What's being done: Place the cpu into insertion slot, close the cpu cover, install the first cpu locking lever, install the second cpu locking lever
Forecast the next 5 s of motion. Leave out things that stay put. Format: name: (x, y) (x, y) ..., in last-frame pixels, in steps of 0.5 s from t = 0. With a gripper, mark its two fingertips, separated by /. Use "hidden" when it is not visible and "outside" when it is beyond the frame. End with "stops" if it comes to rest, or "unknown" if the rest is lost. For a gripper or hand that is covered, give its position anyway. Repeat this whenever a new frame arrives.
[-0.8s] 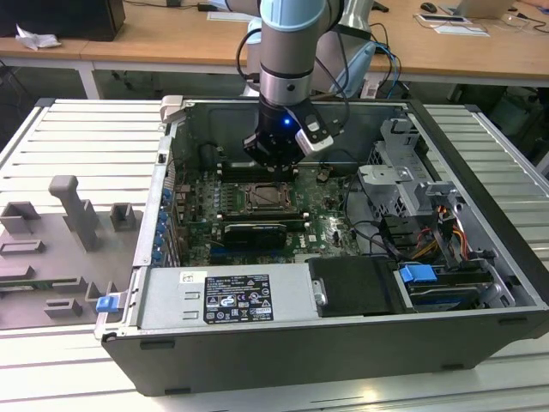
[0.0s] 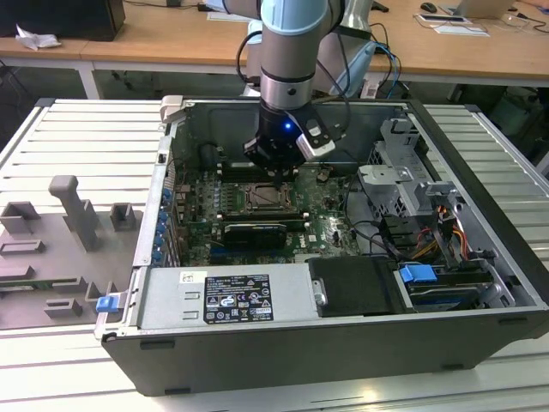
gripper: (278, 184)/(277, 184) (279, 172)/(279, 172) (281, 181)/(280, 181) (280, 188)/(280, 188) (281, 195)/(280, 195) (278, 202)/(278, 202) (260, 205)/(260, 205) (259, 208)/(259, 208) (257, 208)/(257, 208) (251, 208)/(251, 208) (250, 210)/(249, 210)

